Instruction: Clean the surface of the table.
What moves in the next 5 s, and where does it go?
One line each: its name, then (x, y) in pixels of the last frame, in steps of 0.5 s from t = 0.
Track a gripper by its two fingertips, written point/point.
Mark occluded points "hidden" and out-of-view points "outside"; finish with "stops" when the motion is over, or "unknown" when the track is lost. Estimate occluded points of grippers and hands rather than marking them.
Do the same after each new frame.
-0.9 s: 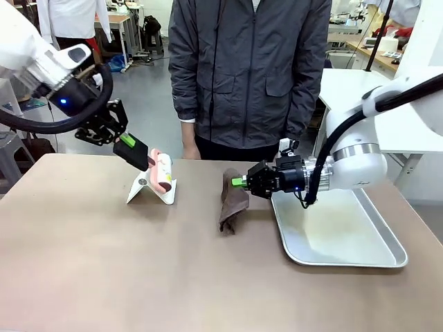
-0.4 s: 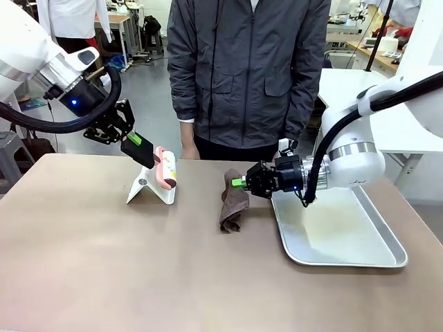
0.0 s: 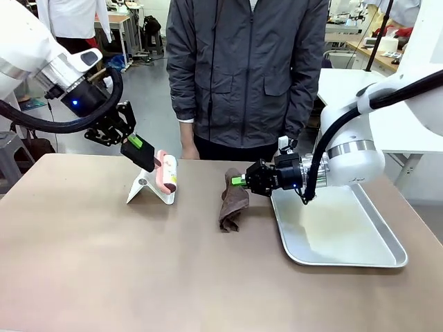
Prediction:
pink lint roller with black handle: (153, 163) (150, 163) (158, 167) (160, 169) (161, 171) (162, 172) (159, 172) stops
brown cloth: (234, 200) (230, 192) (235, 196) (237, 198) (237, 199) (236, 199) (238, 201) (242, 200) (254, 196) (263, 197) (265, 199)
robot's left gripper: (140, 146)/(133, 151) (139, 145)/(133, 148) (149, 149)/(142, 152) (153, 150)/(147, 153) (153, 152)/(146, 155) (157, 150)/(145, 155) (155, 146)/(138, 154) (146, 132)/(117, 146) (122, 122)/(93, 139) (102, 119)/(75, 140) (104, 122)/(78, 143)
robot's right gripper: (233, 184)/(232, 182) (230, 177)/(229, 175) (240, 181)/(239, 179) (239, 185)/(238, 183) (239, 184)/(238, 182) (239, 185)/(236, 181) (244, 188)/(236, 177) (250, 192)/(237, 174) (256, 184)/(242, 165) (288, 175)/(266, 162) (276, 173)/(259, 155)

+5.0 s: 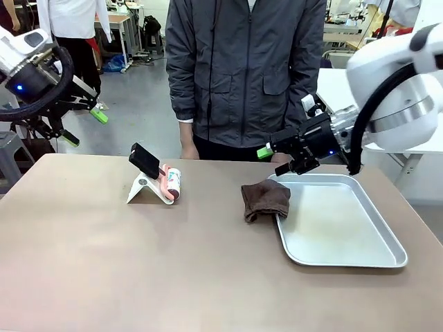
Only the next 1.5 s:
robot's left gripper: (104, 122)/(78, 143) (69, 125)/(58, 153) (13, 144)/(26, 179) (16, 143)/(28, 178)
robot's right gripper: (276, 173)/(259, 155) (306, 186)/(303, 160) (347, 175)/(358, 144) (345, 175)/(356, 145)

